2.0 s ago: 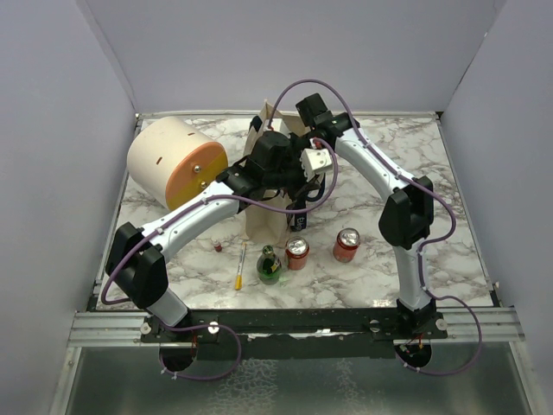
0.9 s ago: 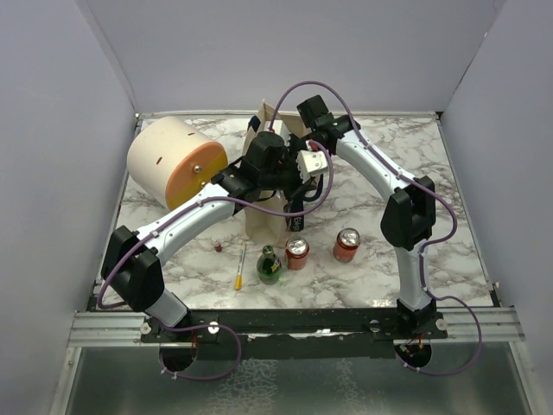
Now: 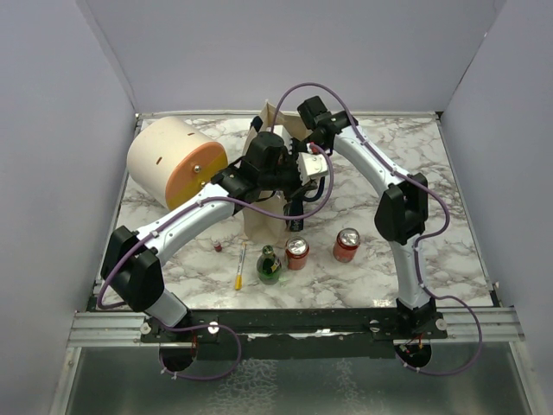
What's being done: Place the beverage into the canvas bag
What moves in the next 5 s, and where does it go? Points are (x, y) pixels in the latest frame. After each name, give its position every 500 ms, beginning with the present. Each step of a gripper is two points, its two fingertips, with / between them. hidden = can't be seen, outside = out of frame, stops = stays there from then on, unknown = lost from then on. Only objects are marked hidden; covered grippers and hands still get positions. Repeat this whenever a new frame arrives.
green glass bottle: (269, 265) (269, 265) (269, 265) (269, 265) (269, 265) (269, 265) (269, 265) (269, 265) (266, 262) (269, 246) (269, 198)
robot's left gripper: (318, 186)/(318, 187) (318, 186)/(318, 187) (318, 181)/(320, 188) (312, 160)/(318, 191) (271, 161)/(275, 194) (265, 227)/(256, 257) (279, 241)/(267, 266) (280, 251)/(272, 267) (276, 253)/(271, 262) (278, 229)/(275, 240) (273, 169)/(274, 182)
robot's right gripper: (289, 184)/(290, 170) (289, 188)/(291, 168) (284, 177)/(287, 157) (292, 145)/(300, 122) (302, 153)/(313, 132) (302, 158)/(313, 138) (305, 158)/(316, 137) (307, 165)/(318, 145) (307, 164)/(319, 143) (309, 163)/(320, 141) (306, 150)/(318, 128)

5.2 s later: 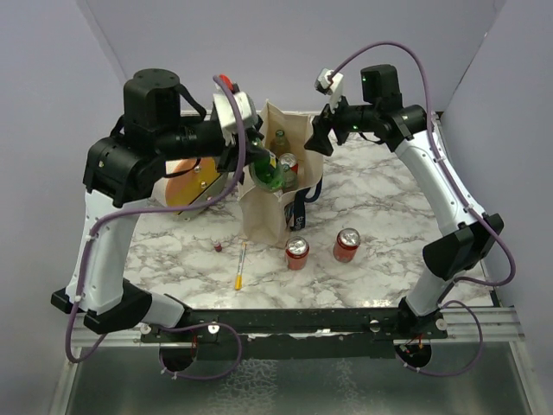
green glass bottle: (265, 170) (256, 134) (264, 123) (271, 121) (274, 127) (275, 145) (269, 163) (264, 176) (259, 182) (261, 185) (261, 187)
robot's left gripper: (265, 138)/(269, 151) (252, 88)/(260, 94) (258, 77)/(266, 82) (265, 79)/(273, 82) (268, 89)/(276, 92) (273, 110)/(279, 115) (273, 132)/(277, 138) (271, 144)/(274, 152) (267, 156)/(269, 165) (269, 156)/(270, 166) (270, 160)/(271, 169)
robot's right gripper: (304, 146)/(316, 125) (293, 165)/(300, 143) (275, 194)/(278, 172) (266, 201)/(267, 185) (262, 200)/(262, 196) (268, 208)/(267, 205) (272, 217)/(272, 214) (275, 219)/(274, 217) (279, 222)/(279, 220) (277, 217)/(277, 215) (275, 213)/(275, 211)

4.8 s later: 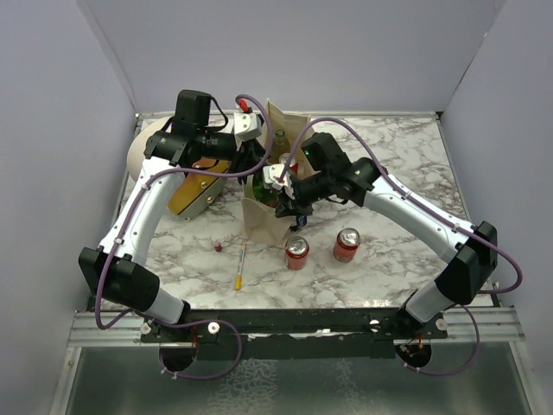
robot's left gripper: (270, 157)/(271, 167) (268, 164)/(268, 174) (266, 173)/(266, 182) (265, 183)/(265, 192) (266, 188)/(266, 197) (267, 192)/(266, 201) (267, 195)/(266, 204) (270, 198)/(268, 206) (270, 198)/(268, 207) (270, 195)/(266, 212) (271, 182)/(266, 206)

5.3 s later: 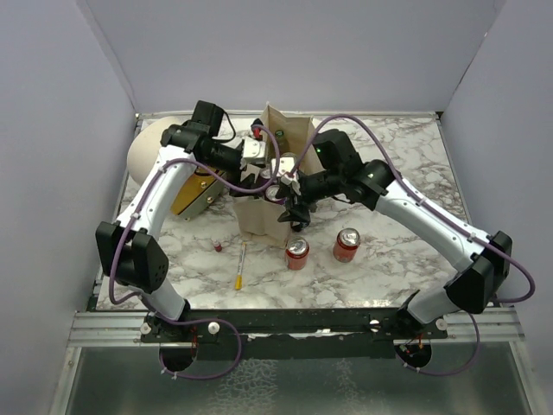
red soda can: (347, 245) (347, 245) (347, 245) (347, 245) (346, 245) (344, 238) (334, 190) (301, 167) (291, 172) (289, 182) (289, 187)
robot's left gripper: (266, 167)/(263, 193) (262, 139)/(267, 167) (273, 179)/(271, 208) (278, 193)/(275, 222) (279, 192)/(277, 221) (279, 190)/(277, 219) (279, 196)/(276, 216) (279, 207)/(278, 212) (279, 226)/(279, 227) stops
robot's right gripper: (277, 220)/(275, 198) (305, 192)/(315, 162) (339, 225)/(352, 201) (347, 253)/(356, 226) (346, 252)/(352, 232) (344, 245)/(350, 226) (339, 195)/(347, 171) (313, 170)/(320, 150) (294, 182)/(299, 164) (291, 186)/(294, 168) (291, 196)/(290, 179)

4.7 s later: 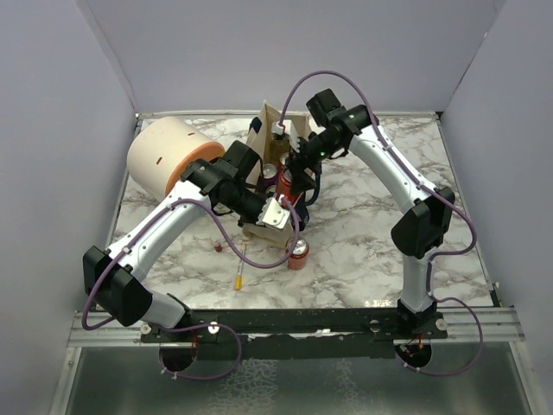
robot's right gripper: (289, 192)/(290, 176) (292, 200)/(290, 183) (291, 207)/(290, 191) (290, 210)/(292, 194) (290, 207)/(294, 190) (288, 207)/(292, 191) (287, 208)/(291, 192) (288, 210)/(291, 193) (289, 213)/(294, 193) (289, 210)/(294, 190) (288, 193)/(292, 179)

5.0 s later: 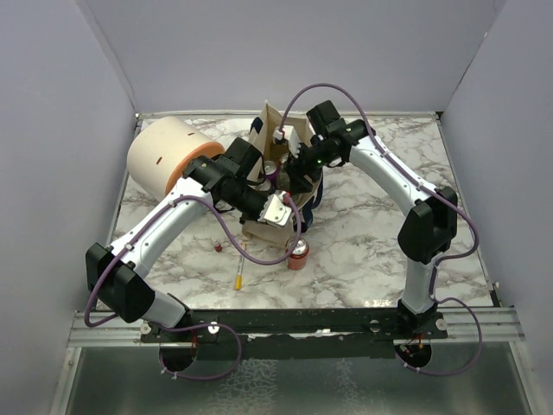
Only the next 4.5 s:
robot's left gripper: (279, 225)/(279, 226) (279, 224)/(279, 225) (280, 224)/(279, 225) (280, 223)/(280, 224) (280, 223)/(280, 225) (281, 215)/(275, 230) (260, 169)/(261, 195) (236, 143)/(245, 167) (227, 140)/(238, 163) (229, 145)/(239, 167)
robot's right gripper: (288, 194)/(292, 180) (284, 188)/(289, 176) (283, 200)/(294, 184) (288, 198)/(299, 181) (284, 194)/(293, 175) (287, 169)/(296, 147) (314, 204)/(319, 177) (320, 262)/(316, 232) (305, 261)/(300, 231) (299, 265)/(294, 240)

